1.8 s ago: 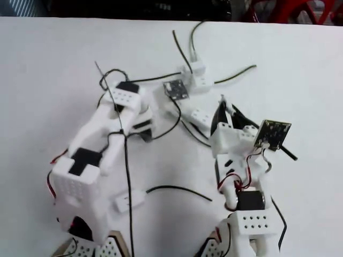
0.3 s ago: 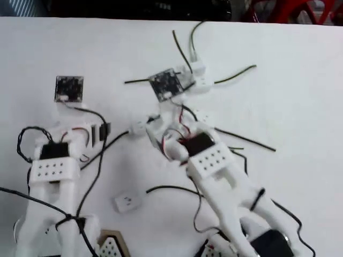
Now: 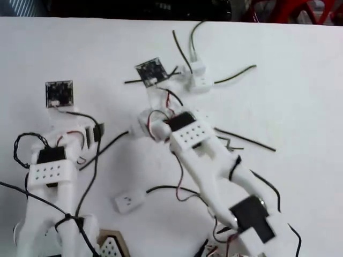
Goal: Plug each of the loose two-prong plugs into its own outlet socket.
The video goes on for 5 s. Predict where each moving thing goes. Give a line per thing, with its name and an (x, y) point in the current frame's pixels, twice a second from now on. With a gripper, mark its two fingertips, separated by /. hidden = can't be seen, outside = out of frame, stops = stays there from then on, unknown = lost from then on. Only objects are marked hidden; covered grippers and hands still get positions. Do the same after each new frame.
white outlet socket with black cord: (142, 127) (142, 127) (143, 126) (145, 128) (145, 128) (145, 131) (146, 132) (146, 132) (146, 132) (146, 132) (134, 113)
left gripper: (103, 130)/(90, 132) (104, 131)/(90, 133) (100, 132)/(90, 133) (99, 133)/(90, 133) (99, 133)/(90, 133) (99, 133)/(90, 133) (100, 133)/(90, 133) (106, 132)/(90, 133) (136, 142)/(111, 138) (151, 146)/(131, 132) (144, 113)/(127, 103)
right gripper: (145, 120)/(154, 117) (144, 123)/(153, 120) (147, 123)/(155, 120) (147, 123)/(155, 120) (147, 123)/(155, 120) (147, 126)/(156, 122) (148, 126)/(159, 122) (153, 124)/(166, 118) (177, 124)/(190, 119) (207, 120)/(220, 119) (207, 120)/(220, 119)

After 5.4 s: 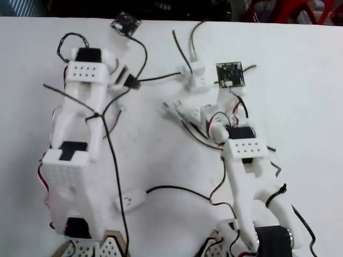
left gripper: (139, 87)/(123, 81) (141, 109)/(121, 90) (137, 125)/(117, 111) (132, 142)/(114, 132) (128, 157)/(111, 151) stops
right gripper: (207, 120)/(220, 119) (204, 122)/(217, 120) (193, 123)/(206, 121) (183, 125)/(195, 121) (173, 123)/(185, 118) (174, 122)/(186, 116) (176, 122)/(186, 117) (174, 125)/(184, 120) (173, 125)/(184, 120) (172, 124)/(184, 118) (167, 124)/(178, 119)

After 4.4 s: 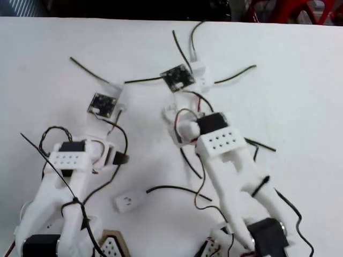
white two-prong plug with black cord: (169, 116) hidden hidden hidden hidden hidden (216, 144) hidden (215, 153) hidden hidden
right gripper: (173, 124)/(185, 118) (168, 124)/(179, 119) (163, 124)/(173, 119) (163, 120)/(173, 116) (175, 115)/(184, 114) (199, 123)/(207, 128) (212, 139)/(222, 147) (212, 152)/(225, 153) (215, 159)/(220, 148) (215, 161)/(216, 147) (214, 163)/(214, 149)

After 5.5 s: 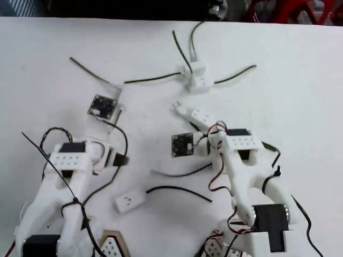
white two-prong plug with black cord: hidden hidden hidden hidden hidden hidden hidden hidden (167, 142) (164, 147) (163, 151)
left gripper: (129, 161)/(111, 155) (129, 161)/(111, 155) (129, 161)/(111, 155) (129, 161)/(111, 155) (129, 161)/(111, 155) (129, 161)/(111, 155) (129, 161)/(111, 155) (129, 161)/(111, 155) (129, 161)/(111, 155) (123, 150)/(105, 147) (135, 141)/(115, 139)
right gripper: (217, 163)/(218, 153) (203, 159)/(207, 149) (185, 164)/(191, 155) (185, 165)/(191, 156) (185, 165)/(190, 157) (185, 167)/(190, 158) (185, 168)/(190, 160) (178, 162)/(184, 154) (164, 147)/(172, 141) (158, 149)/(169, 144) (157, 153)/(167, 147)

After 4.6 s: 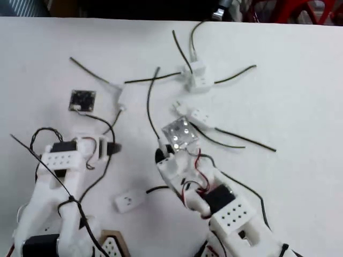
white outlet socket with black cord: (130, 200) (130, 200) (130, 200) (130, 200) (130, 200) (130, 200) (130, 200) (130, 200) (132, 177) (144, 151) hidden
white two-prong plug with black cord: (163, 148) (163, 152) (162, 155) (168, 153) (187, 139) (197, 132) stops
left gripper: (121, 147)/(104, 146) (138, 139)/(118, 137) (155, 137)/(132, 133) (165, 156)/(143, 145) (150, 172)/(132, 155) (135, 199)/(125, 177) (131, 214)/(123, 192) (133, 214)/(126, 193) (134, 187)/(128, 171) (141, 164)/(134, 149) (147, 181)/(139, 163)
right gripper: (158, 150)/(168, 145) (157, 153)/(167, 148) (157, 156)/(167, 151) (165, 155)/(175, 150) (182, 138)/(192, 135) (191, 129)/(202, 129) stops

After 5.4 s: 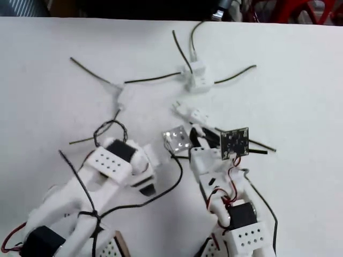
white outlet socket with black cord: hidden hidden (140, 161) (133, 156) stops
white two-prong plug with black cord: (198, 131) (198, 131) (198, 131) (198, 131) (188, 136) (165, 153) (136, 162) hidden hidden hidden hidden
left gripper: (152, 195)/(143, 175) (149, 189)/(140, 168) (146, 180)/(137, 157) (136, 155)/(126, 134) (117, 137)/(103, 120) (99, 143)/(84, 137) (85, 151)/(71, 153) stops
right gripper: (193, 128)/(203, 128) (193, 128)/(203, 128) (193, 128)/(203, 128) (193, 128)/(203, 128) (182, 133)/(192, 131) (158, 152)/(168, 148) (131, 165)/(139, 158) (119, 163)/(127, 156) (119, 156)/(128, 150) (121, 157)/(129, 151) (122, 160)/(130, 153)

